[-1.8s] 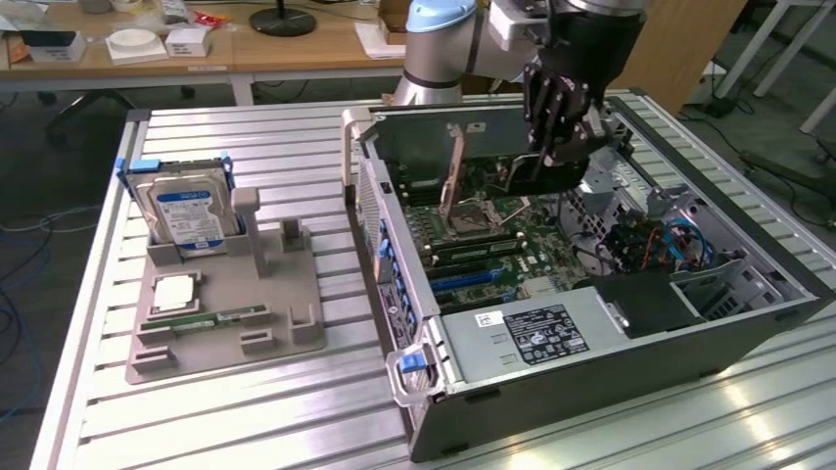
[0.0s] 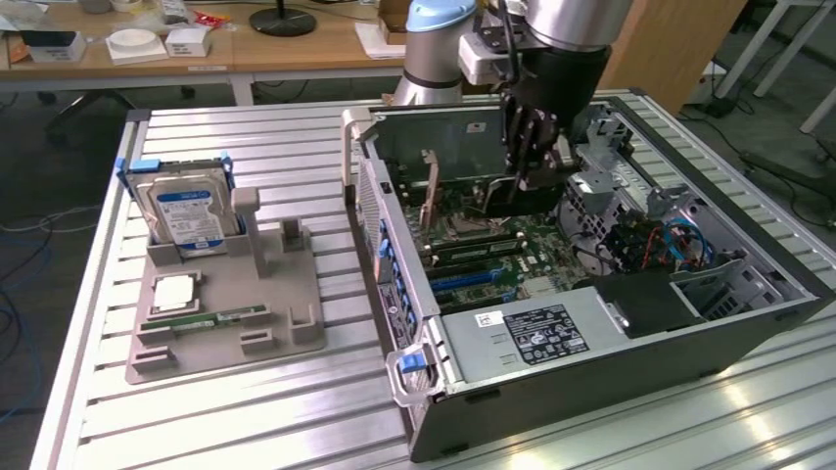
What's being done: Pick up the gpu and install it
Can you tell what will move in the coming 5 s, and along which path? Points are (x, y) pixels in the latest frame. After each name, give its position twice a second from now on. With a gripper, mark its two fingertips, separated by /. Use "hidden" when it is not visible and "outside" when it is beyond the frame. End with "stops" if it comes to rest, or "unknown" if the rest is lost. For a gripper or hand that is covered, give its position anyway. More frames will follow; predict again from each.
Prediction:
graphics card with metal bracket: (494, 198) (491, 203) (488, 208) (486, 212) (484, 214) (483, 216) (481, 219) (480, 221) (479, 226) (478, 231) (477, 234)
gripper: (511, 190)/(517, 200) (507, 198)/(512, 208) (505, 202)/(510, 212) (504, 205)/(509, 215) (502, 207)/(507, 217) (501, 209)/(506, 219) (497, 212)/(502, 222) (495, 216)/(500, 226) (495, 221)/(500, 231) (494, 225)/(499, 235) (493, 229)/(498, 239)

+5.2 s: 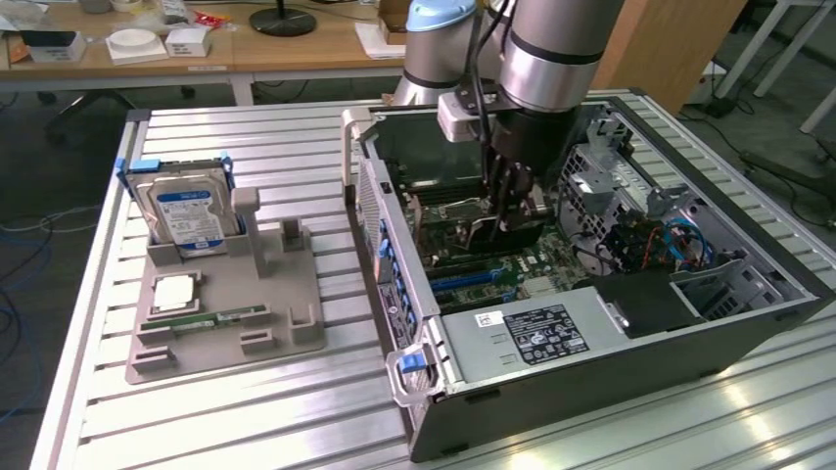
graphics card with metal bracket: (477, 235) (476, 239) (474, 242) (473, 244) stops
gripper: (493, 229)/(498, 239) (492, 232)/(497, 242) (489, 235)/(494, 245) (487, 238)/(492, 248) stops

